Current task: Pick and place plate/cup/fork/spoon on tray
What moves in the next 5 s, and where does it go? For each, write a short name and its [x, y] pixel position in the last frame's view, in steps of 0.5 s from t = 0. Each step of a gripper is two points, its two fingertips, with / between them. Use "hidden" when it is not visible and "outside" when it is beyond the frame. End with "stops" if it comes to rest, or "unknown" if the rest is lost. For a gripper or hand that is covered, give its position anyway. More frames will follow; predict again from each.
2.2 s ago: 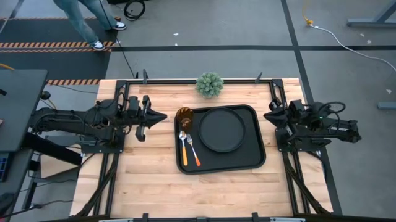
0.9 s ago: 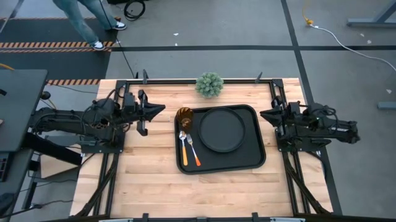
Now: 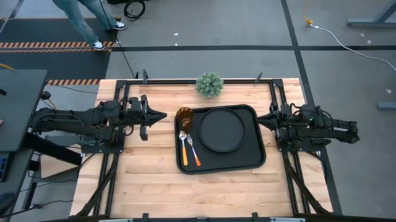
robot's left gripper: [167, 115]/[167, 115] [157, 115]/[157, 116] [151, 122]/[151, 122] [155, 124]/[155, 125] [155, 124]/[156, 125] [155, 124]/[156, 124] [156, 132]/[156, 133] [158, 133]/[158, 134] [156, 133]/[156, 133] [154, 121]/[154, 122] [149, 122]/[149, 122]
robot's right gripper: [255, 120]/[255, 118] [255, 121]/[255, 119] [257, 129]/[256, 128] [255, 114]/[255, 113] [259, 114]/[258, 112] [262, 117]/[261, 115] [253, 122]/[253, 121] [248, 127]/[248, 126] [245, 127]/[245, 126] stops

